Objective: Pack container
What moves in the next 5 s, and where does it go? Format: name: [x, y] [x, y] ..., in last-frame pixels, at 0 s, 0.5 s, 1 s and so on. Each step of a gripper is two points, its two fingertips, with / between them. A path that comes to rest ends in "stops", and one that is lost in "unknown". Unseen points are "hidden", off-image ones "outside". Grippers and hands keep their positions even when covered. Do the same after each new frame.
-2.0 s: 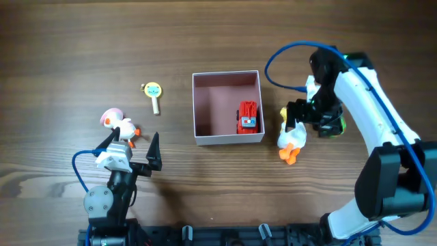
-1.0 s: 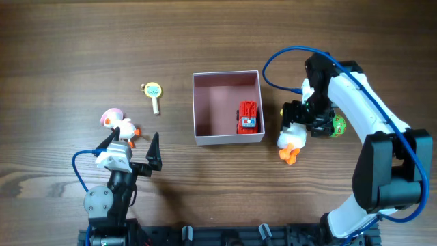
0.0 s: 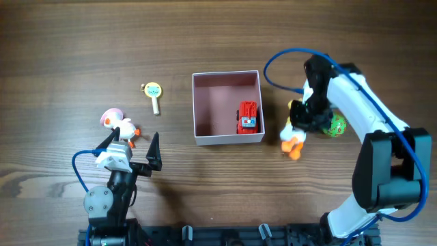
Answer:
white duck with yellow hat: [294, 130] [297, 41] [226, 60] [223, 79] [215, 92] [206, 103] [206, 102] [207, 103] [208, 105] stops
robot's right gripper: [297, 128]/[300, 129] [298, 46]/[302, 47] [229, 68]/[233, 67] [226, 85]/[229, 84] [224, 99]/[227, 99] [209, 106]/[212, 104] [209, 104]/[213, 104] [211, 109]/[217, 108] [212, 111]/[218, 110] [209, 110]/[216, 109] [204, 112]/[220, 108]

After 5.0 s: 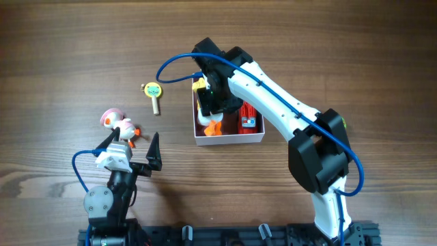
green patterned ball: [334, 125] [334, 125] [334, 125] [334, 125] [334, 125] [334, 125] [334, 125] [334, 125] [332, 124] [330, 123] [326, 66]
robot's right gripper: [204, 112]/[220, 108] [202, 113]/[223, 108] [202, 113]/[224, 108] [237, 78]/[272, 76] [288, 71]/[325, 76] [346, 84]/[376, 107] [327, 100]/[351, 124] [319, 110]/[341, 134] [324, 114]/[338, 128] [328, 117]/[334, 123] [336, 52]/[343, 58]

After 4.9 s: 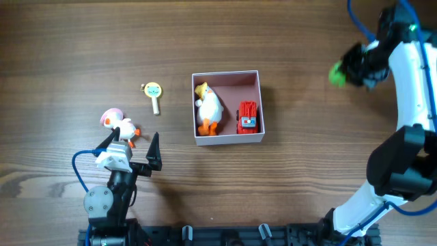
green patterned ball: [341, 74] [265, 33] [240, 61] [246, 78] [249, 85] [248, 89] [248, 91] [248, 90] [247, 89] [248, 83] [248, 76]
robot's right gripper: [339, 70]/[345, 77] [262, 37]/[270, 40] [237, 61]/[246, 63] [244, 76]/[254, 76] [245, 83]/[255, 83] [244, 83]/[254, 83] [244, 89]/[257, 89] [242, 86]/[256, 86] [241, 86]/[257, 85] [240, 81]/[258, 80] [240, 72]/[259, 71]

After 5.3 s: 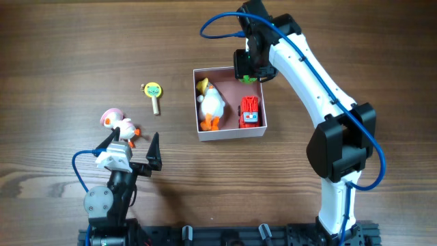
green patterned ball: [248, 74] [247, 78] [246, 86] stops
robot's left gripper: [119, 129]/[155, 134] [119, 129]/[155, 134] [119, 129]/[155, 134] [119, 129]/[155, 134] [119, 129]/[155, 134] [119, 129]/[155, 134] [129, 126]/[162, 137] [108, 91]/[150, 111] [93, 102]/[131, 95] [98, 120]/[130, 102] [109, 128]/[135, 105]
robot's right gripper: [240, 72]/[260, 71] [240, 72]/[260, 71] [238, 72]/[261, 71] [250, 64]/[280, 64] [339, 48]/[370, 65] [351, 65]/[379, 84] [355, 46]/[381, 66] [359, 32]/[384, 53] stops

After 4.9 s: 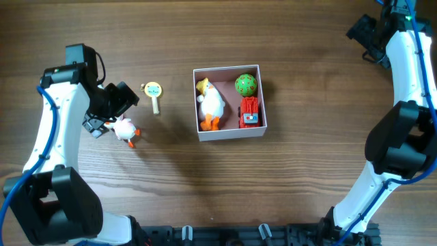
small duck with pink hat: [121, 126] [121, 126] [121, 126] [121, 126] [121, 126] [130, 118] [154, 96] [179, 75] [220, 80] [231, 91] [232, 105]
robot's left gripper: [108, 127]/[134, 104] [107, 134]/[132, 111] [110, 137]/[135, 115] [113, 139]/[137, 117] [115, 142]/[139, 121] [123, 135]/[131, 128] [110, 101]/[115, 97] [170, 78]/[178, 76] [224, 88]/[235, 88] [225, 96]/[237, 97] [223, 96]/[239, 97]

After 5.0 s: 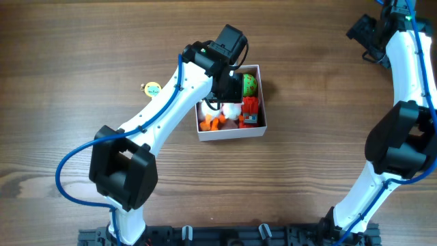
robot's left gripper: [223, 96]/[239, 97] [203, 89]/[237, 88] [141, 79]/[172, 63] [133, 83]/[165, 67] [131, 102]/[162, 87] [135, 106]/[164, 91] [137, 100]/[168, 89] [139, 105]/[170, 98] [142, 104]/[172, 98] [144, 107]/[171, 101] [153, 104]/[162, 103]

